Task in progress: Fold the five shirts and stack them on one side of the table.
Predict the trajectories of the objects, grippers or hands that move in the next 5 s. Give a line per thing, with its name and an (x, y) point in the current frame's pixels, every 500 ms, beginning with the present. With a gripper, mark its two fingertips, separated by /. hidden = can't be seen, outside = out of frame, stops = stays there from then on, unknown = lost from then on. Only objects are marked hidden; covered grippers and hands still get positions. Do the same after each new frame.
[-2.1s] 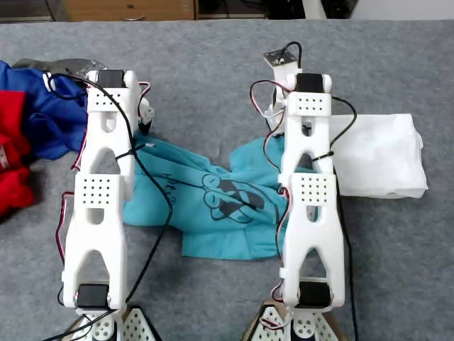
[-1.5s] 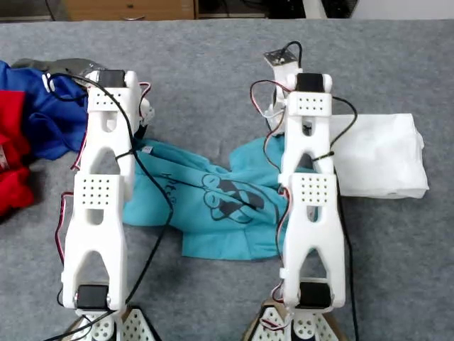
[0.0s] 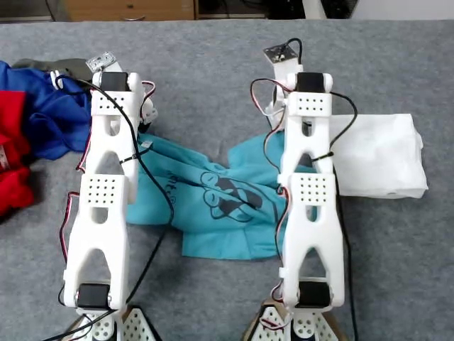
teal T-shirt: (223, 193) (215, 166) (208, 137) (207, 136) (204, 134) (194, 129) (190, 141) (216, 154) (216, 134) (222, 128) (218, 141)
left gripper: (142, 136)/(138, 136) (115, 96)/(110, 97) (71, 69)/(64, 71) (16, 86)/(10, 89) (1, 105)/(0, 109) (0, 115)/(0, 120) (0, 128)/(0, 133) (0, 156)/(0, 161) (0, 135)/(0, 141) (0, 137)/(0, 143) (0, 180)/(0, 186)
right gripper: (285, 135)/(290, 135) (285, 71)/(291, 70) (315, 13)/(322, 11) (346, 9)/(355, 8) (333, 0)/(352, 0) (298, 0)/(331, 0) (308, 0)/(338, 0) (396, 1)/(410, 0) (377, 0)/(403, 0) (401, 0)/(440, 0) (399, 0)/(434, 0)

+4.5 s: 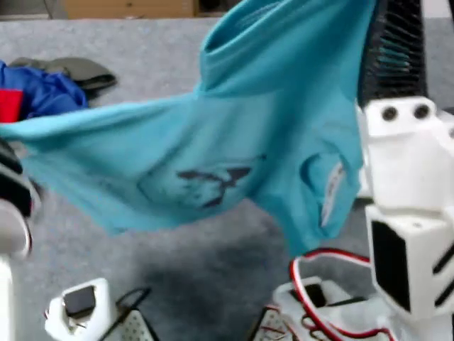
teal T-shirt: (222, 128) (218, 141) (199, 168) (197, 146) (201, 146) (204, 155) (207, 165) (205, 170) (204, 173) (201, 178) (200, 179)
left gripper: (0, 137)/(0, 143) (0, 180)/(0, 186) (0, 178)/(0, 183) (27, 104)/(20, 108) (52, 101)/(45, 104) (76, 119)/(70, 122) (100, 137)/(95, 140) (106, 162)/(101, 165) (104, 180)/(99, 183) (108, 202)/(103, 205) (104, 207)/(99, 210)
right gripper: (401, 0)/(440, 0) (399, 0)/(434, 0) (342, 0)/(367, 0) (268, 0)/(283, 0) (253, 20)/(264, 19) (254, 44)/(262, 43) (254, 69)/(260, 67) (255, 99)/(261, 97) (268, 134)/(274, 131) (291, 176)/(296, 174) (292, 189)/(297, 187)

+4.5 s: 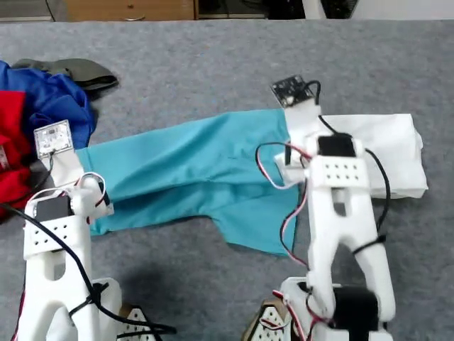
left gripper: (108, 202)/(103, 205) (104, 207)/(99, 210) (101, 213)/(96, 215) (101, 219)/(96, 221) (108, 224)/(102, 227) (116, 220)/(99, 227) (101, 209)/(81, 216) (107, 184)/(87, 192) (108, 179)/(88, 187) stops
right gripper: (291, 176)/(296, 174) (292, 189)/(297, 187) (294, 202)/(299, 200) (294, 213)/(299, 211) (294, 216)/(300, 214) (292, 220)/(306, 207) (292, 203)/(307, 190) (254, 193)/(271, 180) (244, 199)/(260, 187) (241, 210)/(255, 199) (238, 222)/(250, 210)

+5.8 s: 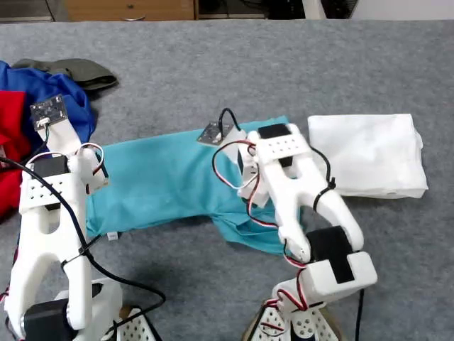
left gripper: (109, 179)/(89, 187) (109, 179)/(89, 187) (109, 179)/(89, 187) (105, 168)/(86, 176) (116, 145)/(98, 155) (99, 156)/(91, 160) (91, 148)/(85, 152) (88, 146)/(81, 150) (84, 156)/(77, 159) (88, 164)/(81, 168) (94, 172)/(86, 176)
right gripper: (255, 203)/(265, 195) (247, 221)/(256, 213) (240, 235)/(249, 227) (262, 168)/(271, 161) (270, 133)/(279, 128) (288, 129)/(295, 126) (289, 118)/(296, 115) (288, 116)/(295, 113) (286, 128)/(293, 125) (288, 127)/(295, 124) (292, 123)/(299, 120)

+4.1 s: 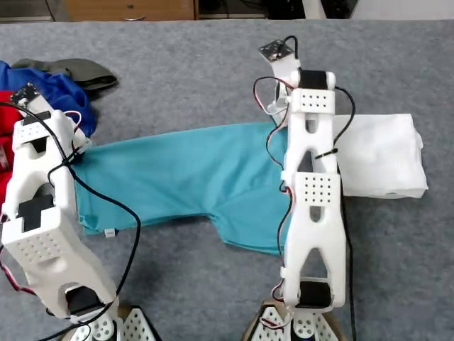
left gripper: (83, 158)/(77, 161) (89, 166)/(82, 170) (95, 174)/(87, 178) (100, 189)/(92, 193) (104, 209)/(96, 213) (98, 211)/(91, 215) (91, 209)/(84, 213) (99, 228)/(92, 231) stops
right gripper: (285, 131)/(292, 128) (289, 126)/(296, 123) (292, 122)/(299, 119) (292, 141)/(299, 138) (289, 177)/(296, 173) (288, 192)/(295, 188) (287, 202)/(294, 198) (284, 252)/(289, 243) (271, 264)/(274, 247) (266, 267)/(268, 246) (265, 262)/(267, 240)

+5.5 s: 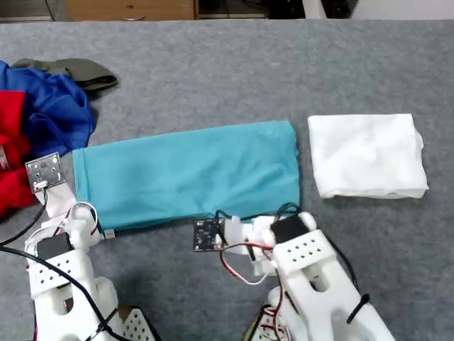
teal T-shirt: (195, 182) (195, 182) (195, 182) (195, 182) (194, 181) (192, 179) (188, 176) stops
right gripper: (260, 266)/(261, 244) (258, 266)/(260, 243) (255, 260)/(257, 238) (256, 251)/(257, 236) (256, 242)/(257, 234) (253, 217)/(254, 211) (246, 181)/(246, 175) (236, 167)/(237, 161) (229, 174)/(232, 166) (223, 181)/(228, 171) (219, 185)/(225, 174)

